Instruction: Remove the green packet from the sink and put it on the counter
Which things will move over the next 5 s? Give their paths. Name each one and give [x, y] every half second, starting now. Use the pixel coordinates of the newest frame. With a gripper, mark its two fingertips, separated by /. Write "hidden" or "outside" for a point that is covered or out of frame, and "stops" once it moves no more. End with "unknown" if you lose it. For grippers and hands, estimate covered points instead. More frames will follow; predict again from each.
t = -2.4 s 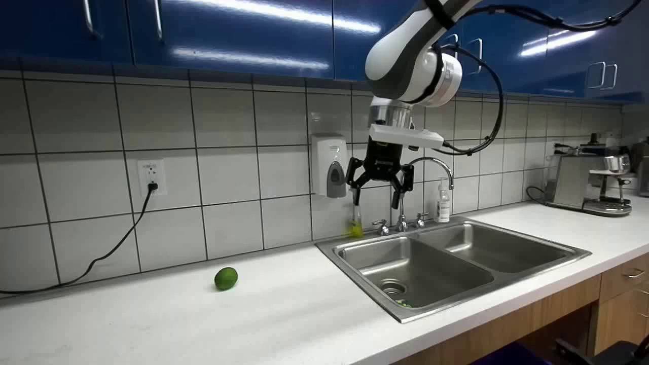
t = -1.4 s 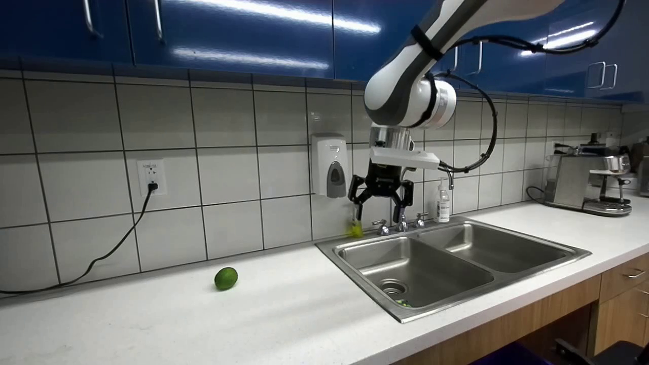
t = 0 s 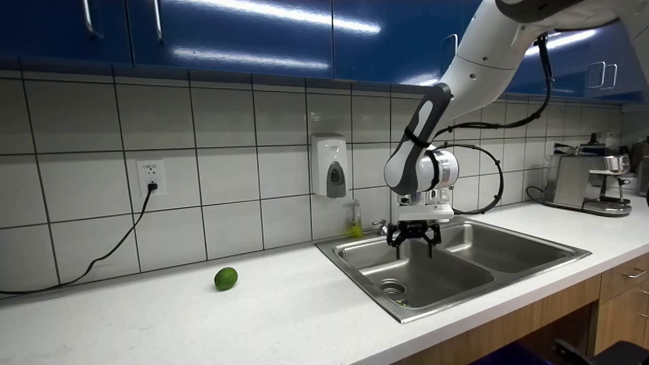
gripper: [428, 256]/[399, 258] [431, 270]/[403, 272] [432, 282]/[404, 286] [428, 294]/[400, 299] [427, 298]/[400, 304] [427, 298]/[400, 304] [427, 299]/[400, 304] [429, 304]/[401, 310] [426, 307]/[399, 313] [424, 313]/[402, 318] [419, 317]/[407, 319]

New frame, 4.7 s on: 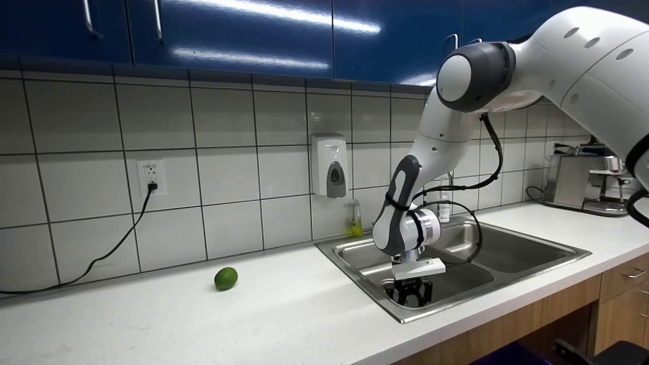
green snack packet: [411, 308] [409, 308] [407, 307] [405, 302] [401, 294] [400, 285] [400, 275] [400, 271] [395, 276] [380, 284] [362, 293]
gripper: [422, 315]/[405, 319] [418, 316]/[406, 319] [415, 312]/[403, 315] [411, 303]/[400, 306] [408, 293]/[397, 296] [403, 282]/[392, 285] [403, 272]/[391, 274] [406, 268]/[395, 272] [403, 270]/[392, 276] [389, 278]/[378, 284] [373, 288]/[362, 295]

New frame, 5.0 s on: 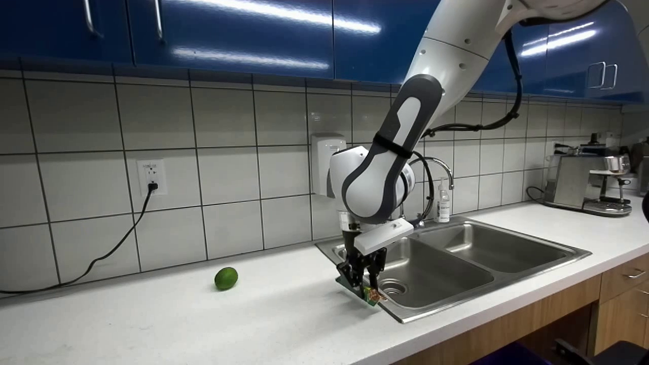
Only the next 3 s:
green snack packet: [362, 293] [351, 303] [339, 312] [335, 316] stops
gripper: [373, 288]/[362, 295] [356, 303]/[345, 312] [348, 308]/[333, 321] [349, 298]/[323, 319] [347, 285]/[321, 303] [376, 267]/[349, 279] [415, 264]/[386, 274]

